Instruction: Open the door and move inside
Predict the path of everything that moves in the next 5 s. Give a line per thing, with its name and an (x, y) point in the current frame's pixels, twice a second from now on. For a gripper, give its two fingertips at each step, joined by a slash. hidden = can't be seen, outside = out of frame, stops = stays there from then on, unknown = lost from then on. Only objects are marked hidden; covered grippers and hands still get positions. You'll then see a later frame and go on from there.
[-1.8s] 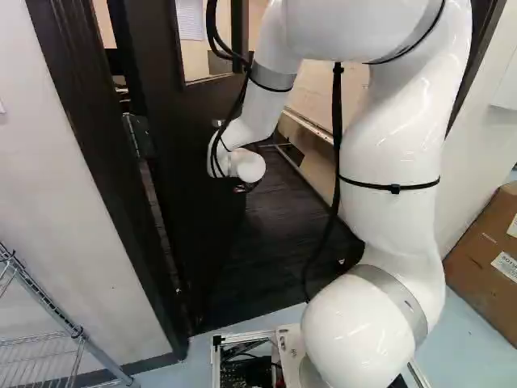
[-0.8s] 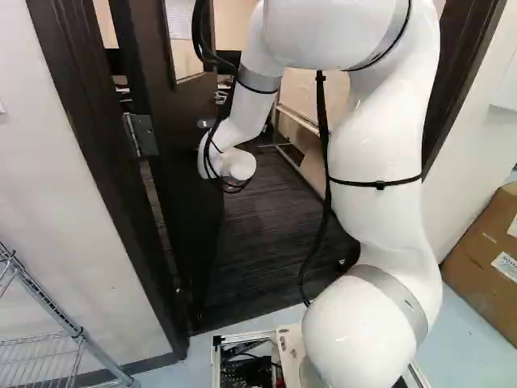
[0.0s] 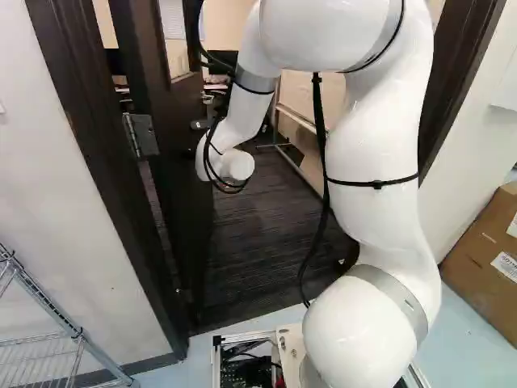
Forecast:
dark brown door with window: (168, 141) (163, 141) (160, 141) (158, 141) stops
robot's right gripper: (187, 151)/(217, 145) (181, 151)/(211, 144) (177, 151)/(207, 143) (177, 151)/(207, 143) (187, 151)/(217, 144) (196, 150)/(226, 144) (202, 150)/(232, 144) (216, 152)/(247, 146) (237, 157)/(269, 153) (255, 167)/(289, 164) (265, 173)/(299, 171)

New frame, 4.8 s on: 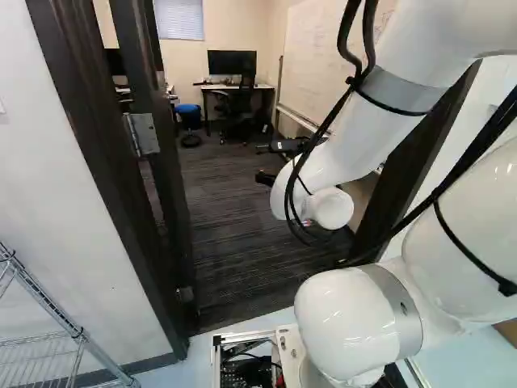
dark brown door with window: (156, 141) (156, 141) (154, 143) (152, 146) (150, 149) (142, 155) (133, 162) (124, 168) (113, 176) (99, 191) (90, 201)

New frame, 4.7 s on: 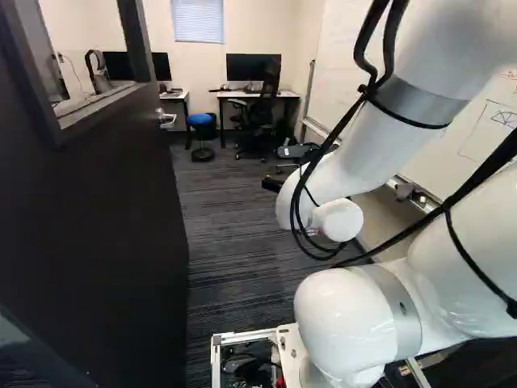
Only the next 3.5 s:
dark brown door with window: (92, 199) (88, 202) (85, 206) (81, 210) (76, 215) (69, 226) (61, 250) (53, 288)

